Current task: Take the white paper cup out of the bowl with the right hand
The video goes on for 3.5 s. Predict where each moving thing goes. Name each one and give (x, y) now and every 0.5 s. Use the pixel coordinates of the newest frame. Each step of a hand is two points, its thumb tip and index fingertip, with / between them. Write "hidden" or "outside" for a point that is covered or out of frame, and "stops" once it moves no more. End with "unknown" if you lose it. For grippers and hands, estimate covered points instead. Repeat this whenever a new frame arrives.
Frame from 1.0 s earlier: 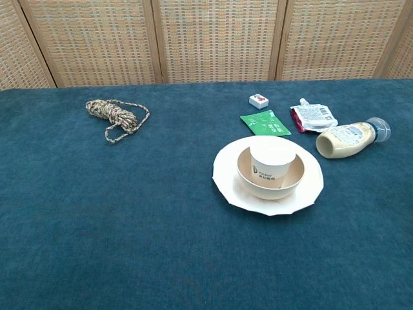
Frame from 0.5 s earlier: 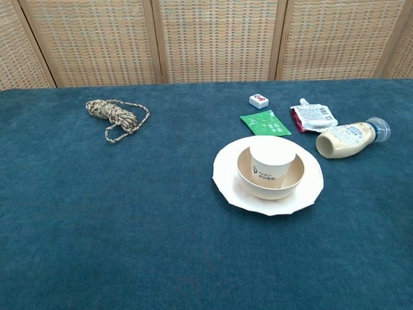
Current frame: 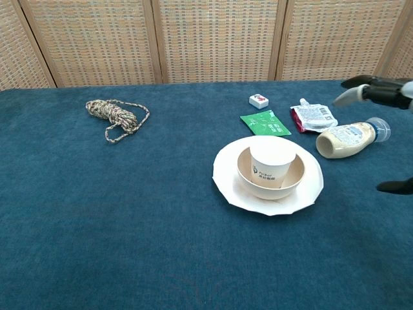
white paper cup: (271, 165) (271, 165) (271, 165) (270, 161) (267, 144) (335, 102) (382, 134) (389, 155)
right robot hand: (378, 187)/(334, 103) (302, 183)/(267, 123) (293, 174)/(263, 121) (290, 172)/(268, 132) (282, 153)/(266, 117) (348, 109)/(337, 74) (398, 141)/(386, 107) (408, 162)/(386, 109)

